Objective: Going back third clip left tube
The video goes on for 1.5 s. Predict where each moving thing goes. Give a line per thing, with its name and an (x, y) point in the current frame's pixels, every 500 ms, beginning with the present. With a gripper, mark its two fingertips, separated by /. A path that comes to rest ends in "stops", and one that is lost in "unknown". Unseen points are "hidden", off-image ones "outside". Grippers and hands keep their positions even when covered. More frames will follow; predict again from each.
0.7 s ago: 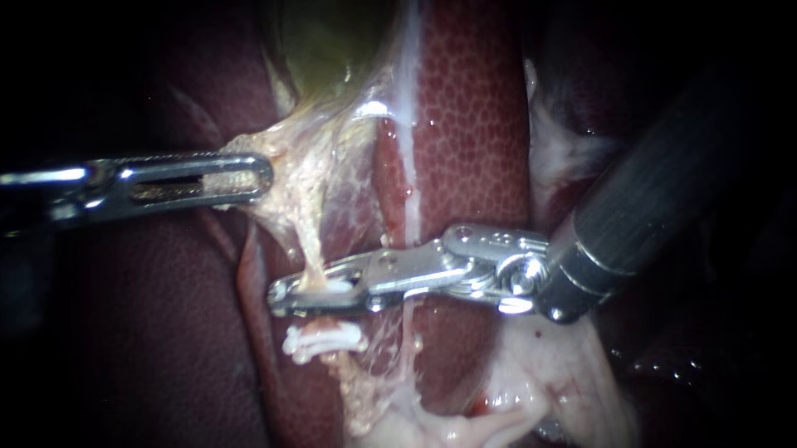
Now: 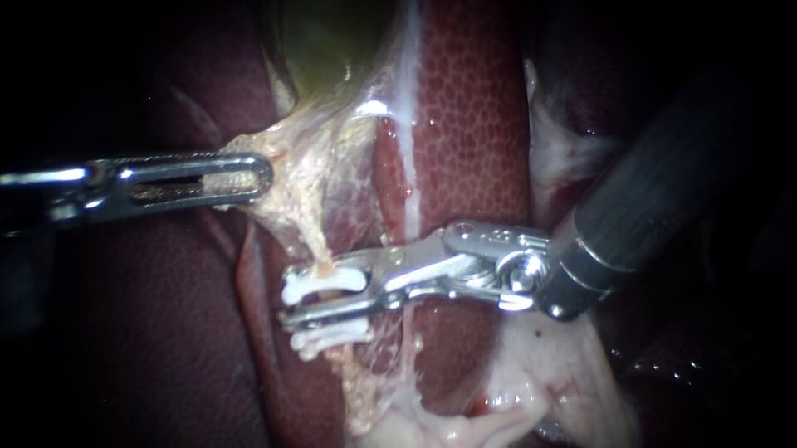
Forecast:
right gripper: (289, 271)/(283, 321) (340, 244)/(336, 307) (402, 224)/(403, 292) (463, 205)/(469, 277)

